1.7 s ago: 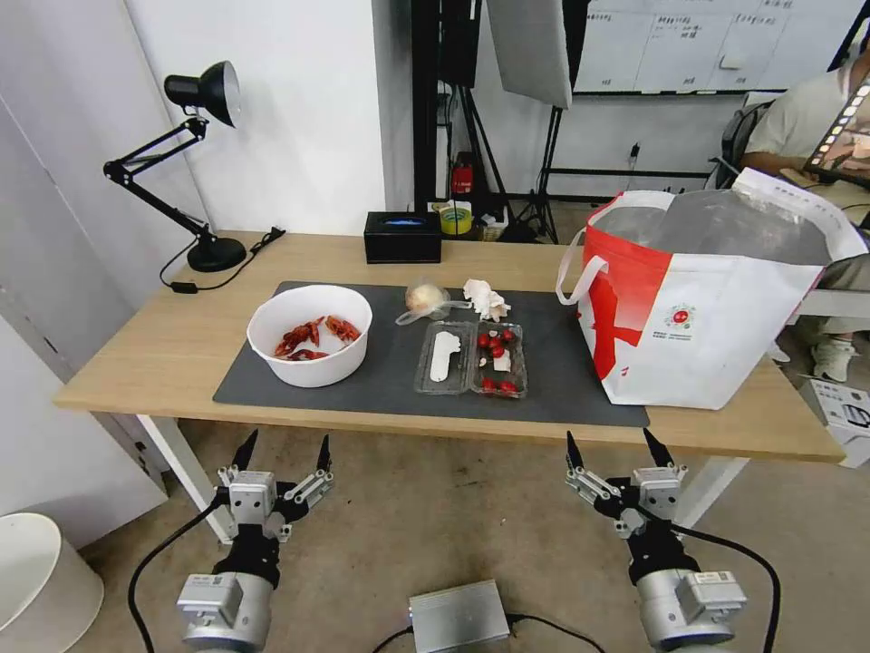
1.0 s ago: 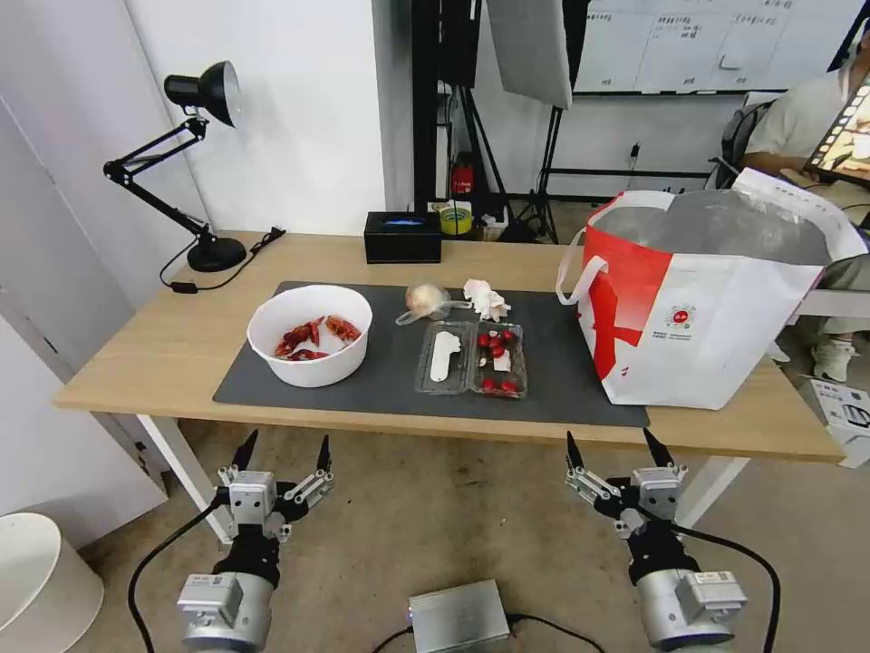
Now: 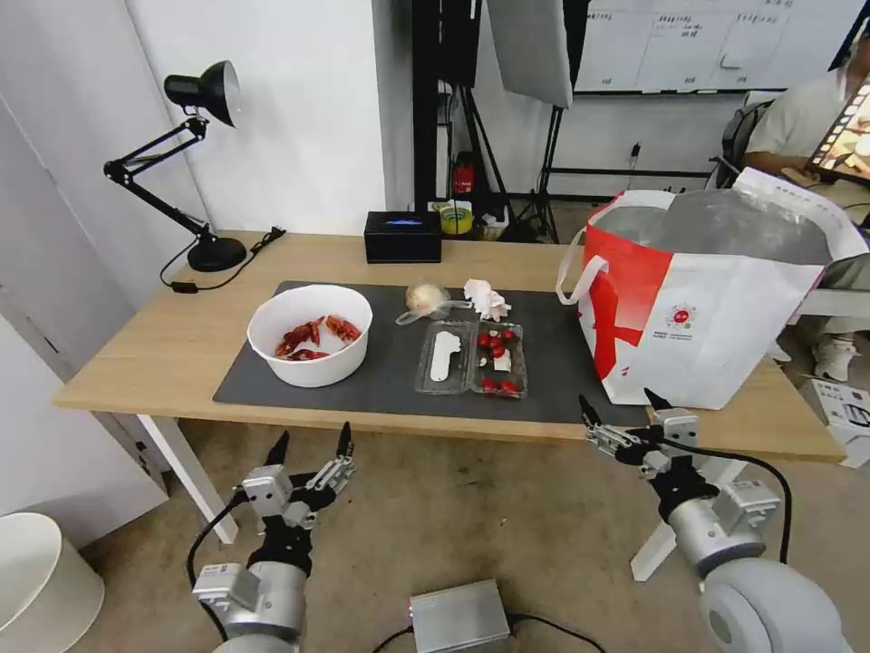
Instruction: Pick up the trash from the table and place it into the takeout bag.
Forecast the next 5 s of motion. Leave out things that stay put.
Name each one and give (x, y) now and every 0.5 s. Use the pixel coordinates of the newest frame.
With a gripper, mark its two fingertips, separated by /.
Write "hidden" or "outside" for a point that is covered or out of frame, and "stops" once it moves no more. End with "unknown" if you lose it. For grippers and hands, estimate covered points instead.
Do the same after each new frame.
clear plastic tomato box: (470, 359) (470, 359) (470, 359) (470, 359) (470, 359) (470, 359) (470, 358) (470, 357) (470, 350) (476, 344) (483, 347)
robot's left gripper: (285, 437)/(348, 425) (365, 440)/(412, 418) (428, 422)/(460, 387) (440, 410)/(470, 370) (445, 399)/(473, 357) (447, 404)/(476, 364) (443, 397)/(474, 360) (445, 391)/(467, 368) (442, 378)/(447, 375) (440, 365)/(440, 365) (453, 366)/(453, 366)
robot's right gripper: (647, 394)/(582, 401) (639, 379)/(574, 390) (641, 371)/(578, 382) (645, 374)/(583, 382) (649, 372)/(587, 380) stops

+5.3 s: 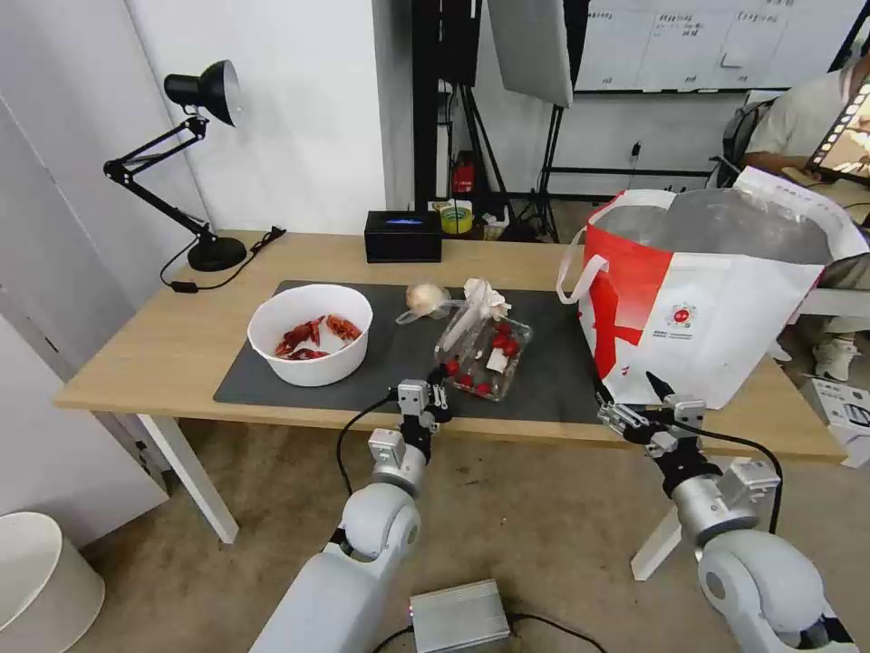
robot's left gripper: (443, 365)/(443, 365) (438, 356)/(441, 357) (428, 356)/(459, 362) (433, 366)/(477, 381) (440, 360)/(488, 375) (443, 344)/(471, 354) (465, 362)/(465, 362) (469, 364)/(470, 364) (472, 367)/(472, 367) (481, 376)/(482, 376) (478, 380)/(478, 380)
robot's right gripper: (648, 377)/(595, 381) (648, 378)/(595, 381) (650, 379)/(597, 382) (652, 380)/(599, 381) (638, 376)/(588, 376) (596, 377)/(561, 364) (556, 375)/(530, 355) (529, 369)/(507, 342) (527, 374)/(505, 346) (524, 372)/(503, 343) (512, 377)/(491, 347)

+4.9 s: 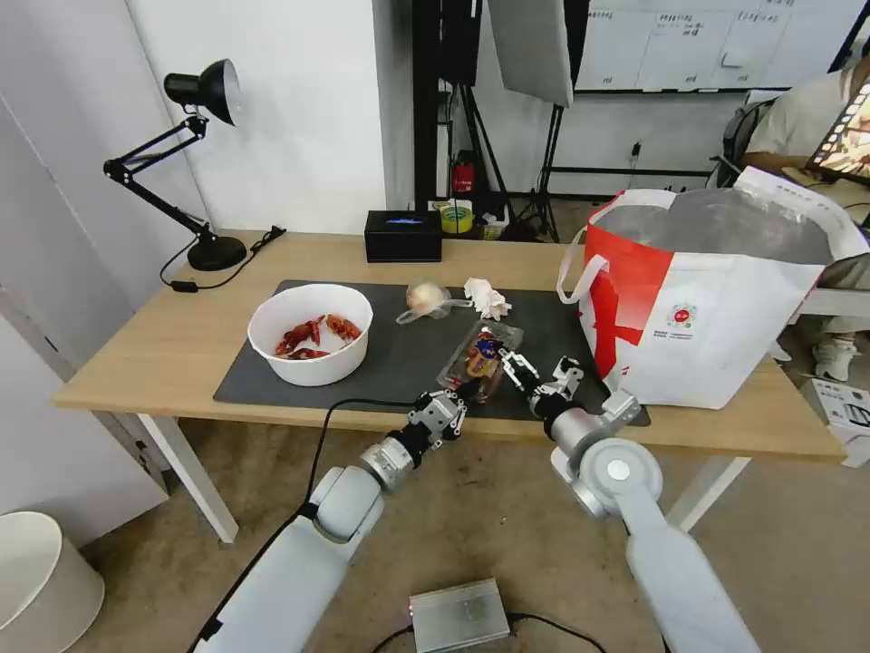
clear plastic tomato box: (480, 361) (480, 361) (476, 360) (474, 360) (476, 355) (481, 340) (487, 320) (546, 244) (631, 184) (698, 183) (729, 206)
robot's left gripper: (478, 379)/(478, 379) (477, 381)/(477, 381) (477, 381)/(477, 381) (475, 384)/(475, 384) (455, 362)/(455, 362) (411, 359)/(430, 370) (370, 366)/(419, 388) (351, 372)/(407, 394) (339, 382)/(396, 402) stops
robot's right gripper: (515, 376)/(494, 347) (505, 375)/(484, 345) (494, 372)/(481, 356) (486, 367)/(486, 366) (486, 363)/(486, 363) (492, 350)/(491, 350) (500, 322)/(500, 321) (553, 245)/(553, 245) (653, 182)/(653, 181) (729, 175)/(729, 175) (759, 206)/(759, 206)

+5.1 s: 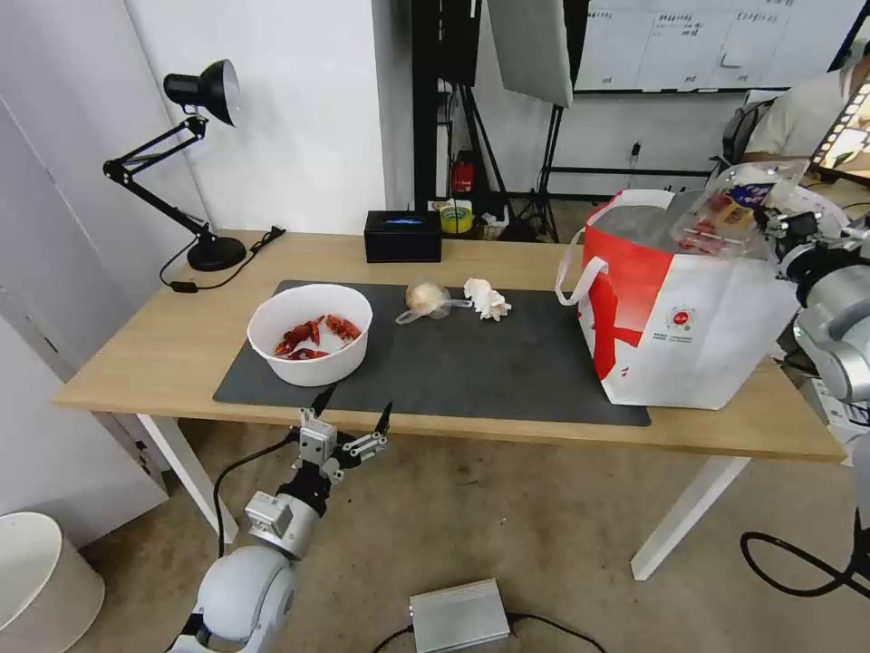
robot's left gripper: (333, 386)/(391, 406) (328, 388)/(386, 407) (321, 386)/(380, 404) (307, 386)/(368, 402) (292, 388)/(354, 401) (276, 386)/(337, 398) (269, 391)/(329, 400) (266, 390)/(327, 397) (265, 394)/(326, 400) (265, 395)/(327, 402) (277, 393)/(339, 402)
robot's right gripper: (758, 210)/(758, 210) (758, 222)/(758, 200) (763, 217)/(763, 162) (701, 211)/(666, 182) (688, 280)/(629, 270) (671, 346)/(608, 341) (668, 393)/(604, 391) (644, 406)/(582, 406) (645, 404)/(582, 405) (627, 371)/(569, 369) (613, 353)/(566, 335)

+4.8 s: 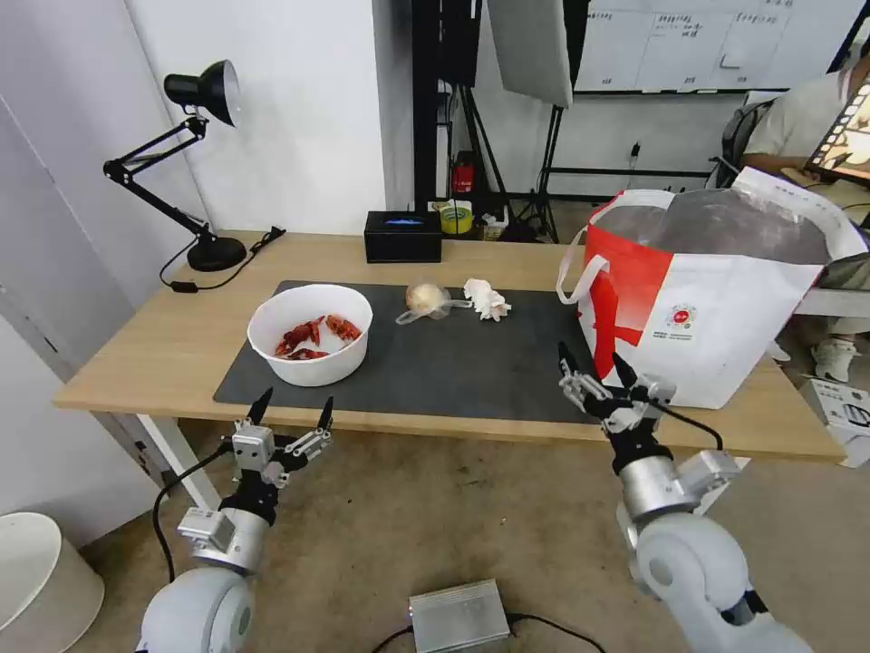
crumpled white tissue: (489, 303) (489, 303) (489, 303) (489, 303) (488, 303) (487, 302) (485, 301) (487, 299) (493, 294) (498, 288) (498, 275)
robot's left gripper: (269, 392)/(332, 400) (274, 397)/(337, 405) (262, 400)/(327, 408) (261, 402)/(326, 410) stops
robot's right gripper: (612, 357)/(561, 347) (589, 342)/(550, 317) (546, 323)/(514, 291) (524, 309)/(498, 271) (507, 322)/(485, 282) (502, 323)/(482, 284) (497, 319)/(482, 288) (491, 312)/(486, 303) (493, 296)/(493, 296) (501, 285)/(500, 285) (496, 275)/(496, 275)

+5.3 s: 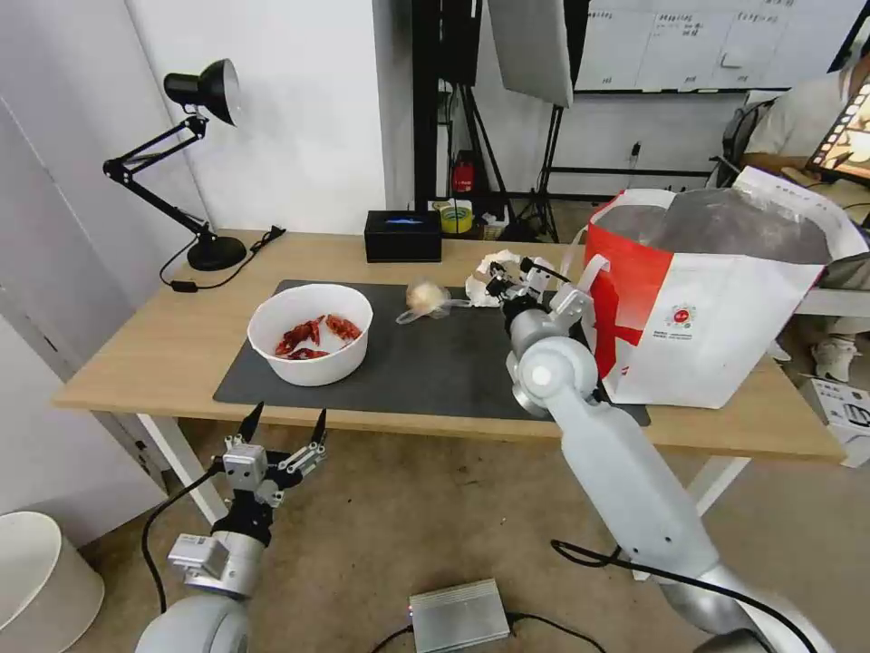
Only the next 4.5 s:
crumpled white tissue: (498, 265) (560, 218) (623, 171) hidden hidden hidden hidden hidden hidden hidden
robot's right gripper: (494, 267)/(493, 267) (516, 221)/(516, 221) (617, 183)/(617, 183) (765, 146)/(764, 146) (775, 197)/(774, 197) (790, 218)/(762, 209) (764, 171)/(703, 160) (661, 270)/(594, 278) (655, 352)/(585, 361) (646, 360)/(577, 370)

